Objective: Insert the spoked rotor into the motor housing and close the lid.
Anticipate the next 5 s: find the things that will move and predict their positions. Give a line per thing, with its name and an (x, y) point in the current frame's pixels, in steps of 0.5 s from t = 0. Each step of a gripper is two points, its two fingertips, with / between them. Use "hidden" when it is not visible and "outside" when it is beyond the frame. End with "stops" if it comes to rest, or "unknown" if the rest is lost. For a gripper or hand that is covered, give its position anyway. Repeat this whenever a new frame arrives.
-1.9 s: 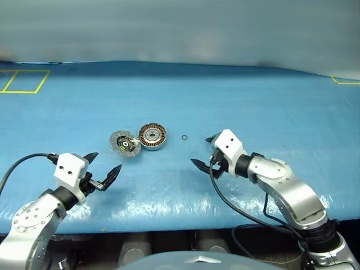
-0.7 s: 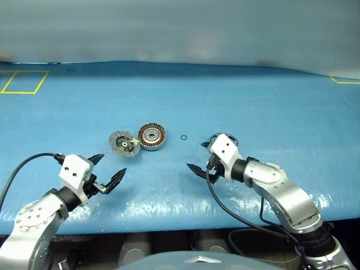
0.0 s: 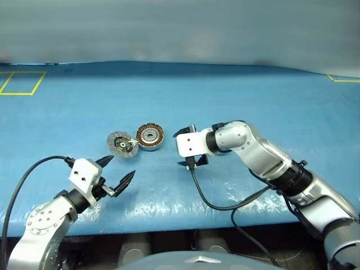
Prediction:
motor housing with copper coils: (152, 137) (152, 137) (152, 137) (155, 140) (161, 149) (165, 153) (163, 150) (160, 148) (160, 148) (161, 148) (164, 148)
round lid with circuit board: (124, 144) (124, 144) (124, 144) (127, 143) (134, 140) (140, 137) (138, 132) (136, 129) (136, 129) (137, 128) (140, 128)
left gripper: (114, 156)/(136, 170) (126, 164)/(148, 178) (128, 164)/(151, 179) (129, 165)/(152, 179) (130, 165)/(153, 178) (132, 166)/(155, 179) (133, 164)/(155, 178) (135, 163)/(156, 177) (136, 163)/(158, 177) stops
right gripper: (177, 163)/(173, 137) (164, 154)/(149, 134) (162, 151)/(150, 134) (162, 152)/(154, 138) (166, 161)/(162, 147) (167, 164)/(165, 149) (159, 159)/(161, 143) (152, 155)/(156, 137) (164, 157)/(154, 137) (170, 158)/(156, 141) (172, 157)/(160, 142)

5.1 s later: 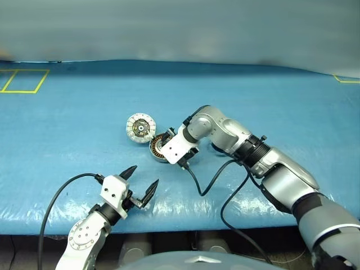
round lid with circuit board: (141, 128) (141, 128) (141, 128) (151, 127) (164, 126) stops
right gripper: (173, 157)/(161, 141) (175, 157)/(164, 143) (172, 158)/(162, 146) (173, 163)/(167, 149) (166, 168)/(166, 150) (154, 172)/(158, 143) (137, 168)/(149, 141) (155, 138)/(168, 117) (172, 134)/(190, 120) (170, 135)/(187, 123) (168, 129)/(184, 117)

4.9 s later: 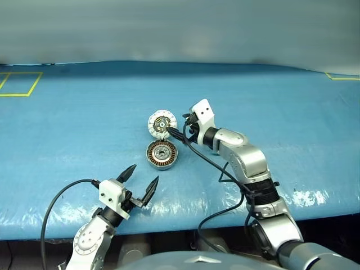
right gripper: (166, 128)/(182, 116) (175, 132)/(191, 121) (178, 134)/(194, 124) (177, 137)/(192, 127) (176, 139)/(190, 130) (175, 141)/(187, 133) (180, 139)/(184, 136) (190, 140)/(193, 138) (174, 147)/(177, 145) (162, 153)/(165, 150) (160, 151)/(163, 148)

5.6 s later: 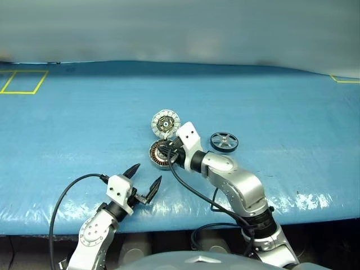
right gripper: (157, 148)/(161, 145) (159, 153)/(163, 150) (161, 153)/(164, 150) (152, 156)/(167, 143) (159, 159)/(169, 146) (163, 157)/(170, 146) (166, 157)/(173, 147) (176, 143)/(182, 132) (214, 137)/(220, 127) (217, 142)/(224, 132) (219, 146)/(226, 137)

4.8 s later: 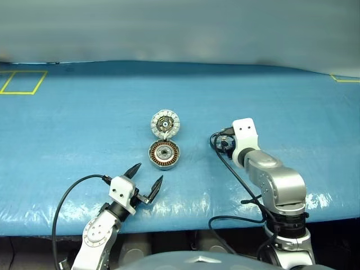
spoked rotor: (223, 142) (224, 143) (224, 144) (223, 142) (223, 142) (220, 142) (192, 134) (169, 147) (166, 151) stops
right gripper: (219, 145)/(226, 135) (220, 147)/(227, 138) (221, 148)/(228, 139) (220, 146)/(226, 138) (220, 144)/(225, 138) (217, 144)/(222, 138) (189, 138)/(194, 132) (170, 150)/(172, 143) (167, 154)/(169, 147) (167, 155)/(170, 147) (162, 152)/(172, 139)

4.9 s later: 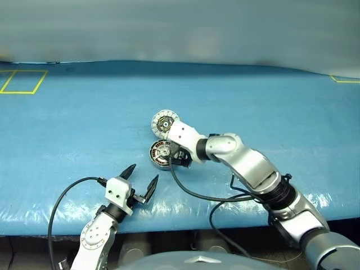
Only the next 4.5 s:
round lid with circuit board: (165, 124) (164, 124) (162, 124) (159, 126) (154, 129) stops
left gripper: (136, 164)/(159, 174) (138, 165)/(161, 176) (141, 166)/(164, 177) (143, 167)/(165, 178) (145, 166)/(163, 177) (145, 165)/(164, 176) (147, 165)/(165, 176) (145, 167)/(163, 177) (133, 166)/(142, 171) (116, 151)/(118, 152)
right gripper: (166, 157)/(170, 146) (164, 142)/(171, 129) (167, 128)/(170, 117) (166, 119)/(166, 110) (160, 118)/(158, 113) (159, 125)/(158, 123) (173, 126)/(172, 123) (173, 116)/(172, 113) (186, 120)/(187, 118) (191, 145)/(192, 143)

